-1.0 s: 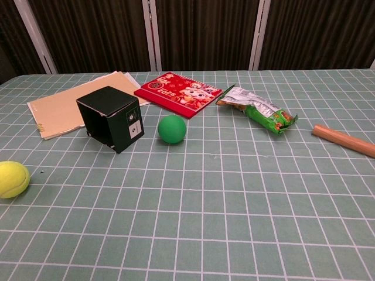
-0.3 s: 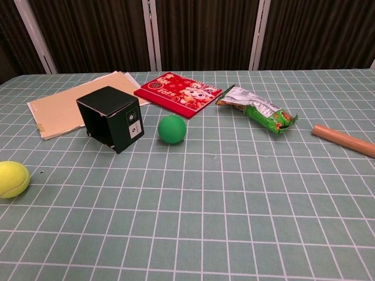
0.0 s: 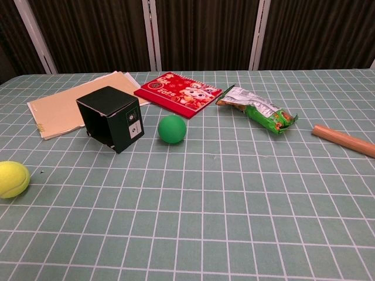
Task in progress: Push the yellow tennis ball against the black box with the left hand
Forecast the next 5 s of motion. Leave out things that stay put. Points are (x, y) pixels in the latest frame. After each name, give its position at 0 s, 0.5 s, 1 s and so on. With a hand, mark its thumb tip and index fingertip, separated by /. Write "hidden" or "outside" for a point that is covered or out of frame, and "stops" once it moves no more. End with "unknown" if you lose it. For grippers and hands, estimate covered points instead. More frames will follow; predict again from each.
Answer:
yellow tennis ball: (9, 180) (9, 180) (9, 180) (21, 175) (40, 170) (54, 163) (56, 159) (57, 155) (64, 149) (87, 137) (96, 134)
five-fingered robot hand: outside outside outside outside (11, 210)/(15, 199) (27, 210)/(33, 199) (36, 204)/(41, 194) (28, 198)/(32, 189) (34, 190)/(38, 181) (50, 181)/(54, 172) (60, 172)/(78, 157)

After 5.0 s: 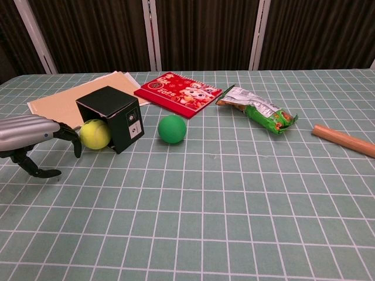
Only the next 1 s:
yellow tennis ball: (96, 134) (112, 122) (113, 122)
five-fingered robot hand: (60, 172)/(78, 157) (73, 169)/(97, 146) (65, 169)/(108, 143)

